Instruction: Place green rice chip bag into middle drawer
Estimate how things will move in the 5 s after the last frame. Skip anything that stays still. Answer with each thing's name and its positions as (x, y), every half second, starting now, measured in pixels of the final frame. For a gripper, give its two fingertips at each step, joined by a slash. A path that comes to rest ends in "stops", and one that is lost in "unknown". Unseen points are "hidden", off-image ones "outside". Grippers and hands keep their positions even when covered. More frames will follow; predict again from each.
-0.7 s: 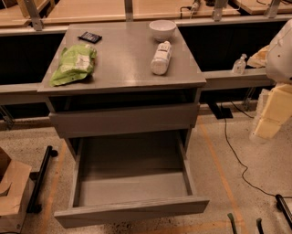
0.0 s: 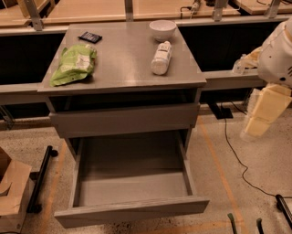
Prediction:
robot gripper: (247, 138)/(243, 130) (227, 134)/(223, 125) (206, 129)/(203, 120) (171, 117)/(171, 109) (153, 111)/(152, 102) (136, 102)/(136, 94) (119, 93)/(119, 85) (104, 86)/(105, 79) (89, 80)/(91, 72) (77, 77)/(80, 67) (70, 80)/(76, 68)

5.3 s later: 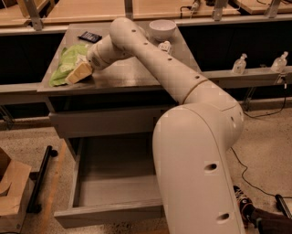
green rice chip bag: (75, 65) (70, 66) (78, 66) (94, 75) (109, 94) (117, 130) (120, 141) (120, 153) (125, 168) (130, 181) (131, 188)
robot gripper: (67, 81)/(75, 67) (75, 80)/(77, 73) (89, 76)/(90, 72) (107, 88)/(107, 84) (121, 112)/(120, 107) (127, 139)/(127, 134) (127, 143)/(127, 138) (127, 155)/(127, 150) (131, 170)/(130, 165) (136, 183)/(135, 178) (138, 191)/(137, 186)

